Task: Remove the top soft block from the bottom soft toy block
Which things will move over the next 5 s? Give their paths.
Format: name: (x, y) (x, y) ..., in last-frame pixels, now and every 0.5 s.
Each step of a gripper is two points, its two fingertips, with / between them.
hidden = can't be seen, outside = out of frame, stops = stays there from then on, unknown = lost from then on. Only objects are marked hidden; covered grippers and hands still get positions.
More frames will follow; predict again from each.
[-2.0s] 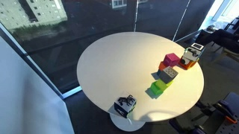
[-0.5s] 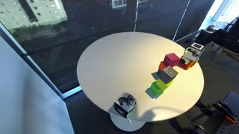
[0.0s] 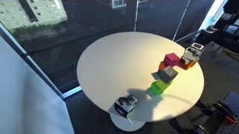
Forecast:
gripper: (229, 25)/(218, 30) (221, 23)/(207, 26) (215, 28)/(201, 30) (214, 32)/(200, 35) (213, 37)/(200, 41) (213, 37)/(200, 40) (212, 40)/(199, 43) (210, 42)/(198, 45) (204, 46)/(193, 50) (201, 46)/(192, 51) (198, 47)/(192, 50)

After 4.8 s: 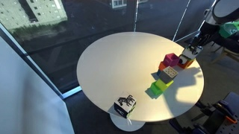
black and white soft block: (192, 51) (194, 49) (192, 46) (187, 43) (175, 45) (166, 48) (162, 53) (160, 57) stops
gripper: (199, 47)/(192, 51) (198, 47)/(194, 49) (197, 43)/(195, 44) (191, 40)/(189, 41) (179, 42)/(177, 43) (169, 46)/(167, 46) (166, 49)/(164, 50) (168, 48)/(160, 52) (171, 46)/(160, 51) (176, 43)/(165, 48) (187, 39)/(175, 45)

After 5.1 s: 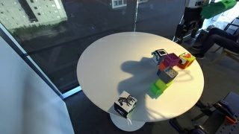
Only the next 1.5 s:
gripper: (192, 38)/(180, 44) (210, 35)/(197, 42) (226, 29)/(216, 38) (238, 24)/(229, 33)

